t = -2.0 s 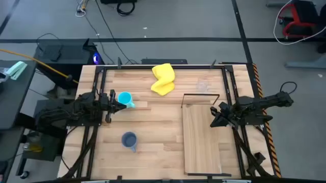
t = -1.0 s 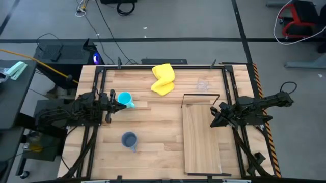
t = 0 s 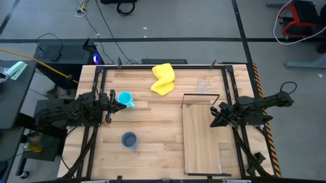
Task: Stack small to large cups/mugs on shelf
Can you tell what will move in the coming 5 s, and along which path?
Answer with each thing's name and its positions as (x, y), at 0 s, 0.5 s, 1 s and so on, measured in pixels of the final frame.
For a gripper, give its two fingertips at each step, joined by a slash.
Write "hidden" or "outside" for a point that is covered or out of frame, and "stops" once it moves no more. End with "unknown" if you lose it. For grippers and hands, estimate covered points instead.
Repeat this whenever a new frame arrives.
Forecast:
robot's left gripper: (126, 106)/(126, 107) (126, 106)/(126, 107) (125, 104)/(125, 105) (117, 98)/(117, 99) (114, 84)/(114, 85) (117, 86)/(117, 86) (119, 87)/(119, 88) stops
robot's right gripper: (210, 126)/(210, 126) (209, 125)/(209, 124) (206, 115)/(206, 114) (223, 99)/(223, 98) (232, 64)/(232, 64) (227, 62)/(227, 62) (218, 71)/(218, 71) (212, 74)/(213, 74) (207, 81)/(210, 80) stops

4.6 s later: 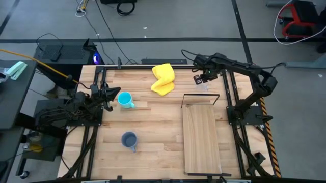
clear plastic cup: (203, 85) (204, 85) (205, 85) (205, 85) (205, 85) (205, 81) (205, 75) (205, 75) (210, 95) (210, 112) (205, 112)
robot's right gripper: (205, 81)/(209, 80) (206, 80)/(210, 79) (209, 80)/(212, 79) (209, 82)/(213, 81) (210, 82)/(212, 81) (210, 81)/(211, 81) (208, 69)/(208, 69) (211, 65)/(211, 65) (215, 91)/(215, 91) (213, 104)/(213, 104) (204, 109)/(204, 109)

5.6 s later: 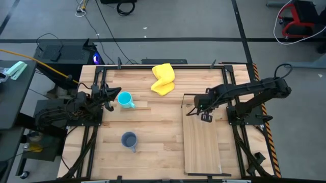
robot's right gripper: (203, 108)/(203, 108) (203, 108)/(203, 108) (203, 108)/(203, 107) (203, 109)/(203, 106) (201, 104)/(202, 101) (200, 93)/(201, 91) stops

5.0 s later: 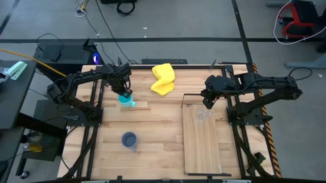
turquoise mug: (126, 99) (136, 100) (150, 102) (163, 113) (171, 117) (170, 121) (170, 124) stops
robot's left gripper: (122, 94)/(123, 95) (128, 98)/(128, 98) (146, 98)/(146, 98) (158, 106)/(158, 107) (168, 113)/(168, 113) (165, 115)/(166, 115) (165, 118)/(165, 118) (166, 119)/(166, 119) (166, 119)/(167, 121) (166, 117)/(167, 120) (150, 106)/(151, 109)
robot's right gripper: (200, 95)/(201, 92) (200, 95)/(201, 92) (200, 102)/(201, 100) (202, 112)/(203, 110) (204, 121)/(204, 119) (205, 125)/(205, 123) (204, 125)/(205, 123) (203, 126)/(203, 124) (203, 126)/(203, 124) (200, 122)/(201, 121) (187, 110)/(188, 109)

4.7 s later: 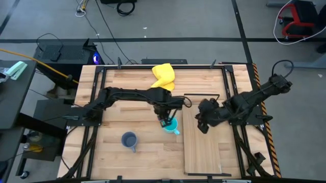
turquoise mug: (171, 125) (171, 125) (171, 125) (171, 125) (171, 125) (171, 125) (171, 125) (173, 125) (182, 124) (196, 127) (204, 132)
robot's left gripper: (160, 113)/(161, 117) (139, 100)/(140, 103) (130, 98)/(130, 99) (129, 98)/(130, 99) (131, 98)/(131, 98) (132, 98)/(132, 98) (132, 98)/(132, 98) stops
robot's right gripper: (195, 118)/(196, 116) (185, 109)/(186, 107) (174, 117)/(175, 116) (173, 117)/(173, 116) (173, 118)/(174, 114) (173, 120)/(174, 116) (172, 120)/(173, 117) (172, 118)/(172, 118) (175, 117)/(175, 117) (191, 118)/(191, 117) (201, 124)/(201, 124)

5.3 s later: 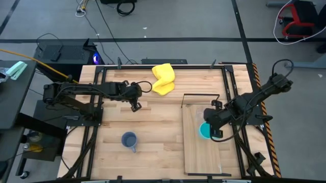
turquoise mug: (208, 131) (206, 134) (205, 137) (204, 139) (203, 139) stops
robot's left gripper: (137, 96)/(137, 96) (138, 96)/(138, 96) (139, 95)/(139, 96) (139, 95)/(139, 96) (139, 96)/(139, 96) (139, 95)/(139, 96) (139, 95)/(140, 96) (139, 95)/(140, 96) (148, 98)/(148, 98) (152, 101)/(152, 102) (153, 101)/(153, 101)
robot's right gripper: (207, 123)/(207, 122) (205, 126)/(205, 126) (204, 133)/(204, 133) (201, 132)/(201, 132) (201, 132)/(201, 131) (201, 132)/(201, 131) (200, 131)/(200, 130) (199, 130)/(199, 128) (209, 125)/(209, 124) (219, 144)/(219, 144) (213, 143)/(213, 143)

